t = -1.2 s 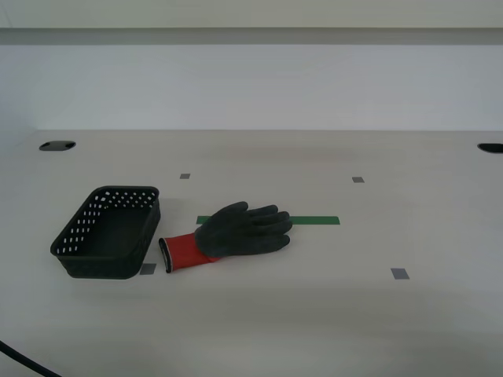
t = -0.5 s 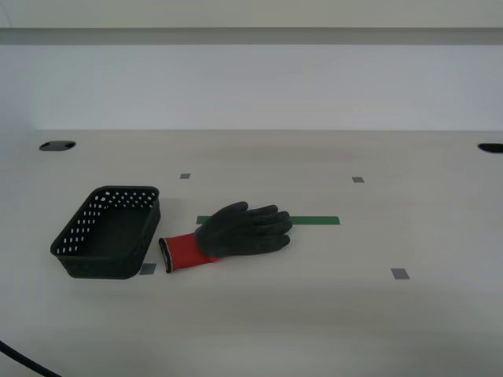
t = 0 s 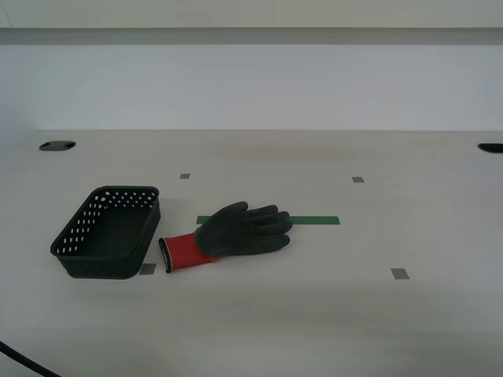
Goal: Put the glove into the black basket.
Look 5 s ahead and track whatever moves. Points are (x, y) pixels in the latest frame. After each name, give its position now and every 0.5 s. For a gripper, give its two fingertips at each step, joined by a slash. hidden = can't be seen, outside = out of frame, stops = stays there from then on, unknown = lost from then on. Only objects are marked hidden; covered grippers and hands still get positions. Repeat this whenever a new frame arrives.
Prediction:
robot's left gripper: outside outside outside (171, 41)/(171, 41) (220, 148)/(220, 148) (233, 197)/(233, 197) (272, 204)/(272, 204) (240, 218)/(248, 227) (233, 209)/(251, 224) (234, 229)/(241, 235) (232, 231)/(233, 231)

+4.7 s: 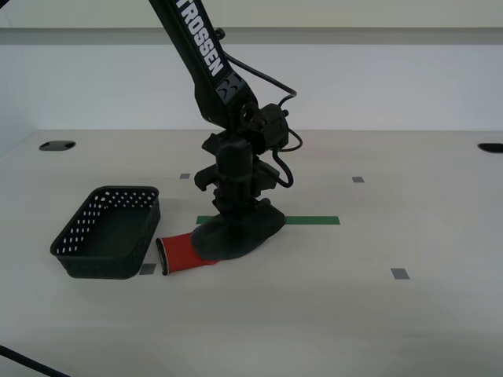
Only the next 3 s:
black glove with red cuff: (223, 238) (223, 220) (191, 178) (94, 169) (90, 204) (87, 223) (85, 229)
robot's left gripper: (237, 231)/(238, 232) (240, 204)/(240, 204) (202, 160)/(203, 160) (101, 162)/(101, 162) (99, 196)/(100, 196) (88, 184)/(110, 186) (101, 177)/(102, 177)

